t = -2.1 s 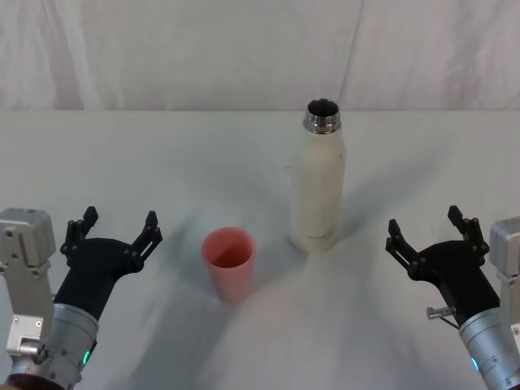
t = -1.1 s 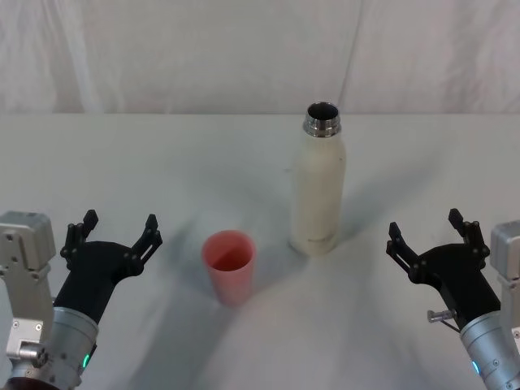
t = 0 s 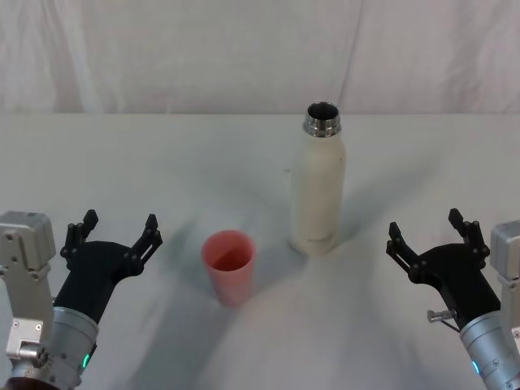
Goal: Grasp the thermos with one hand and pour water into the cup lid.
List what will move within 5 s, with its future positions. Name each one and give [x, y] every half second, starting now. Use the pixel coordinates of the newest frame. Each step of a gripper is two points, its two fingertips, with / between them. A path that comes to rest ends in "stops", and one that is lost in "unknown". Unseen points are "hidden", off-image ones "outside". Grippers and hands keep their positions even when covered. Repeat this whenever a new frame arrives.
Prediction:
robot's right gripper: [392, 219]/[449, 207] [391, 218]/[448, 207] [364, 216]/[420, 202] [336, 211]/[389, 195] [317, 199]/[367, 183] [304, 193]/[354, 176] [298, 189]/[347, 173] [289, 186]/[338, 170] [285, 183]/[333, 168] [283, 179]/[330, 164] [280, 179]/[324, 164]

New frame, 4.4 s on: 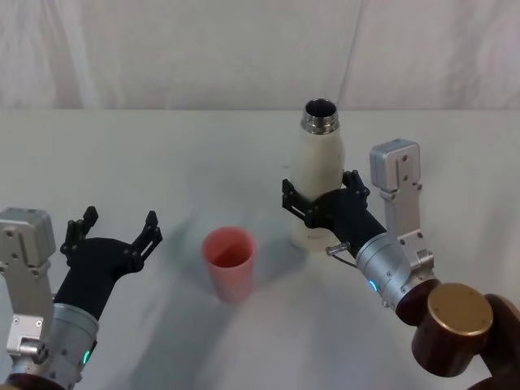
cream thermos bottle: [318, 179] [316, 172] [315, 165] [315, 165] [315, 167] [316, 166] [316, 164] [314, 165] [320, 170] [327, 177] [319, 179]
robot's right gripper: [283, 179]/[330, 164] [281, 179]/[326, 165] [280, 164]/[326, 149] [281, 163]/[327, 147] [282, 163]/[328, 147] [281, 164]/[328, 148] [281, 164]/[328, 148] [281, 164]/[328, 148] [283, 173]/[329, 150] [290, 186]/[335, 154] [288, 193]/[326, 152]

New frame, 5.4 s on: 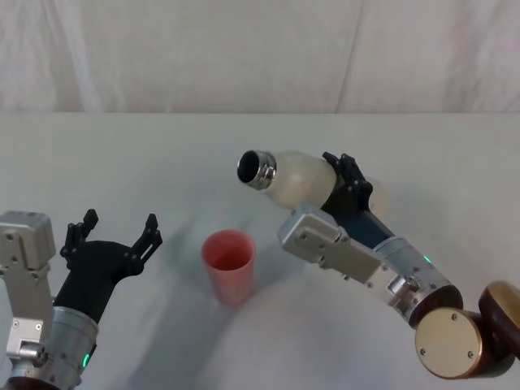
cream thermos bottle: [315, 184] [318, 187] [320, 191] [323, 193] [327, 192] [328, 191] [327, 189] [327, 188] [327, 188] [327, 185] [326, 183]
robot's right gripper: [285, 200]/[318, 156] [286, 215]/[308, 168] [290, 218]/[305, 172] [300, 213]/[311, 168] [305, 215]/[312, 170] [307, 213]/[312, 168] [306, 210]/[310, 166] [306, 207]/[310, 163] stops

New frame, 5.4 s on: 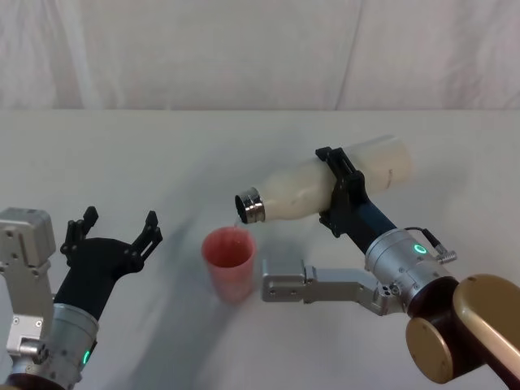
cream thermos bottle: [326, 181] [324, 180] [323, 182] [323, 186] [325, 187] [326, 186] [327, 182] [331, 180] [336, 178] stops
robot's right gripper: [305, 202]/[311, 158] [301, 200]/[312, 155] [299, 202]/[314, 157] [298, 203]/[313, 158] [300, 204]/[316, 159] [300, 202]/[322, 156] [297, 200]/[330, 156] [293, 196]/[335, 158] [301, 186]/[348, 158] [304, 179]/[350, 160] [305, 175]/[352, 158]

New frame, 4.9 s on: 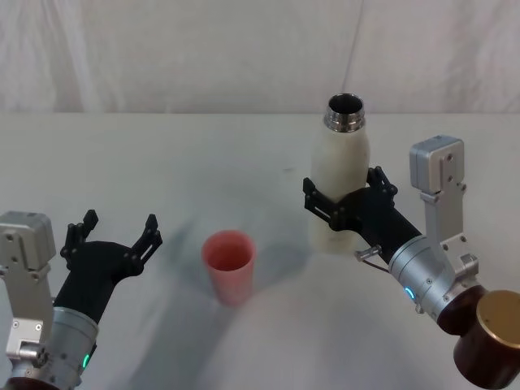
cream thermos bottle: [339, 176] [336, 175] [334, 173] [327, 169] [322, 167] [321, 169] stops
robot's right gripper: [304, 175]/[351, 158] [308, 175]/[355, 159] [304, 173]/[349, 157] [294, 167]/[338, 153] [290, 166]/[334, 152] [289, 168]/[333, 154] [289, 170]/[333, 156] [288, 172]/[334, 157] [289, 173]/[335, 157] [297, 178]/[344, 163] [305, 185]/[353, 170]

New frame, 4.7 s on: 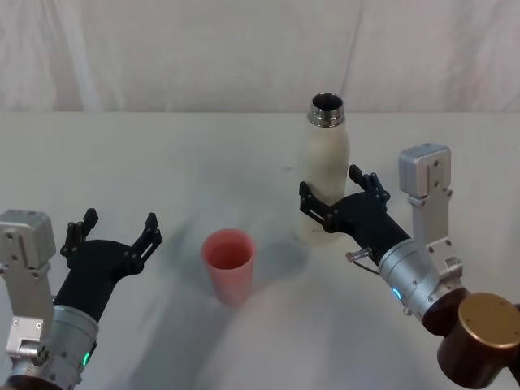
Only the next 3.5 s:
robot's right gripper: [301, 181]/[348, 165] [309, 189]/[357, 173] [321, 196]/[371, 180] [340, 199]/[393, 184] [357, 214]/[412, 201] [361, 221]/[416, 208] stops

